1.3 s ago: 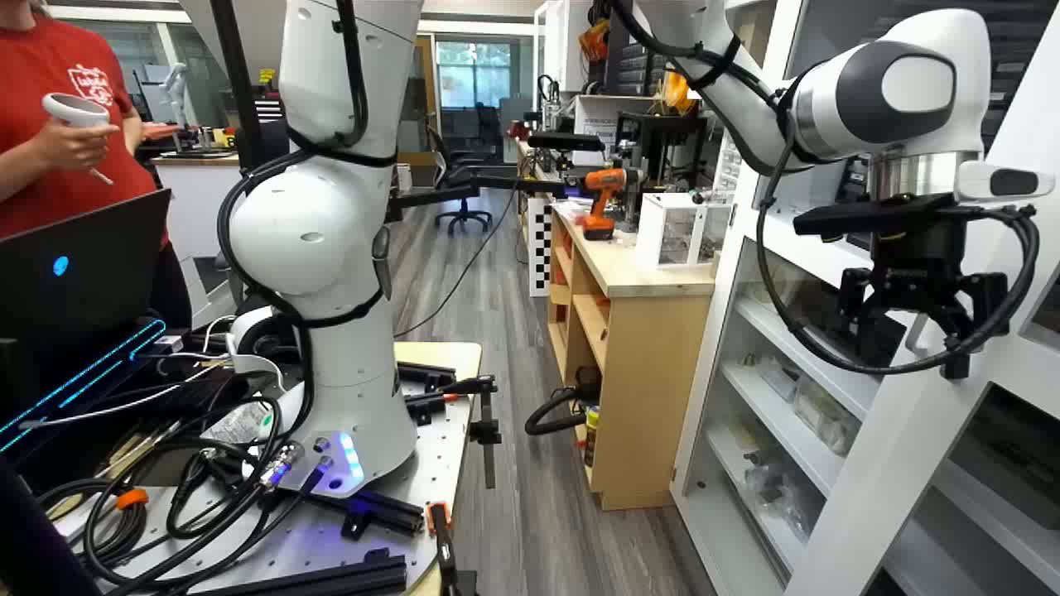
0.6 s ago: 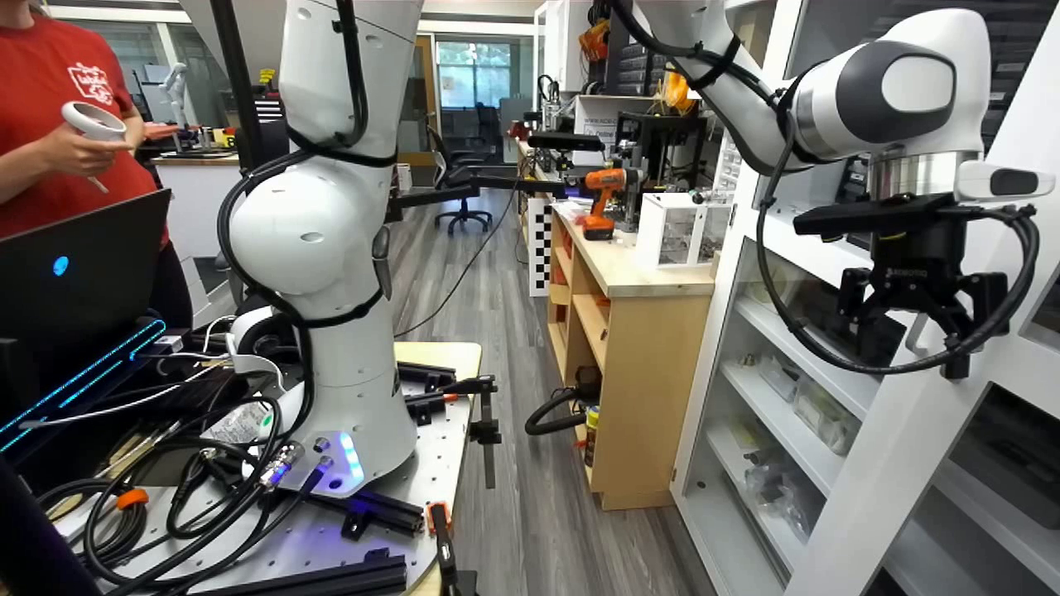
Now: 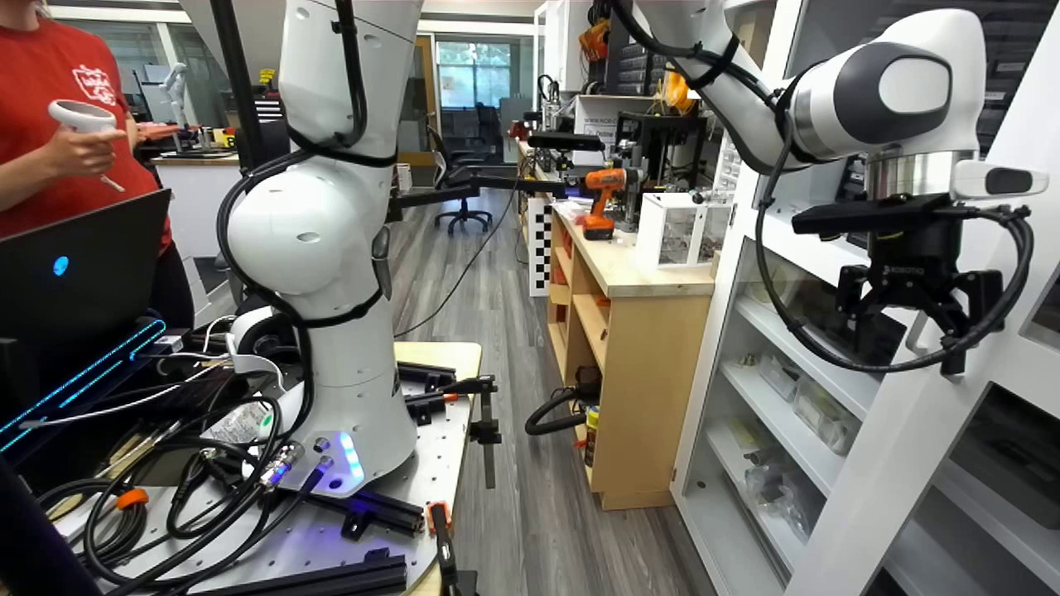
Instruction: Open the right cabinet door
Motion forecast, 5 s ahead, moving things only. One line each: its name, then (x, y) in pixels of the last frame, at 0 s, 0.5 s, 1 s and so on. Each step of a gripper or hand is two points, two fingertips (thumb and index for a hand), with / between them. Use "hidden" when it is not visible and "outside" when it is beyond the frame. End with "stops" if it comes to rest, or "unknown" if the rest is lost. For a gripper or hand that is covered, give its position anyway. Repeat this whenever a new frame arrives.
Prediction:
hand on the left: (89, 124)/(126, 134) (70, 134)/(103, 141) (54, 141)/(84, 146) (63, 128)/(95, 133) (72, 115)/(105, 120) (83, 106)/(117, 111) (98, 109)/(128, 112) (104, 110)/(132, 114) (93, 103)/(123, 107) (68, 95)/(98, 100) (35, 104)/(53, 113)
gripper: (951, 372)/(868, 353) (988, 379)/(904, 353) (976, 405)/(909, 364) (978, 382)/(917, 342) (967, 364)/(907, 326) (959, 364)/(901, 327) (941, 358)/(886, 323) (963, 356)/(905, 322) (980, 354)/(930, 326) (986, 341)/(965, 330) (978, 338)/(966, 332)

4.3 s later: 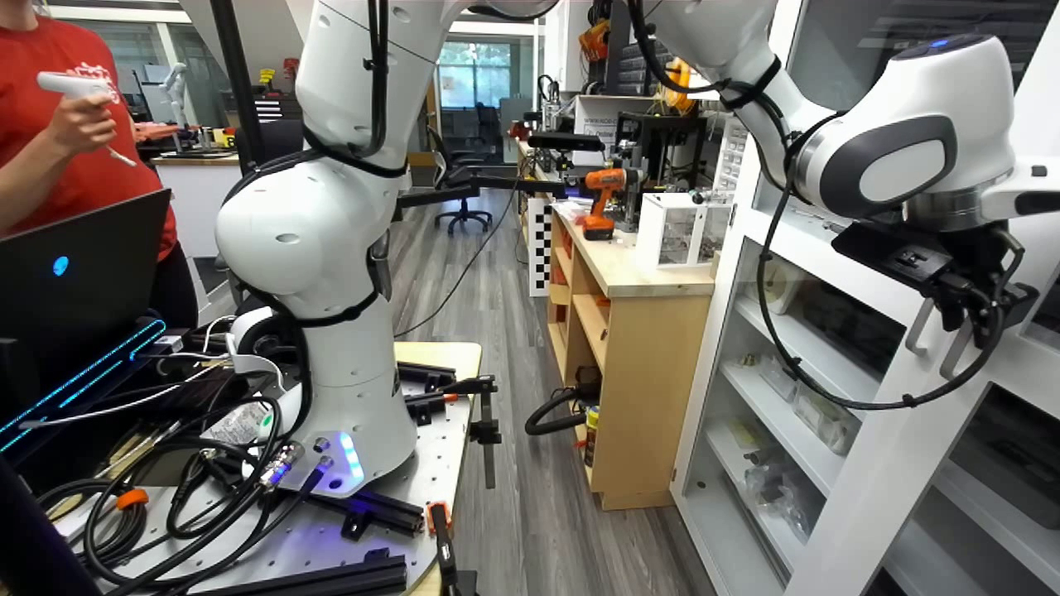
white glass-paned cabinet door: (974, 434) (971, 433) (968, 432) (961, 431) (952, 430) (945, 430) (939, 429) stops
hand on the left: (79, 93)/(113, 96) (46, 101)/(68, 108) (13, 109)/(23, 121) outside outside outside outside outside (44, 77)/(86, 75) (71, 86)/(113, 88) (70, 81)/(113, 90)
gripper: (988, 344)/(956, 328) (980, 338)/(968, 332) (970, 339)/(957, 333) (949, 343)/(935, 336) (922, 348)/(908, 342) (900, 355)/(886, 348) (891, 358)/(877, 351) (886, 360)/(872, 352) (913, 374)/(863, 346) (917, 376)/(859, 344) (921, 378)/(854, 340)

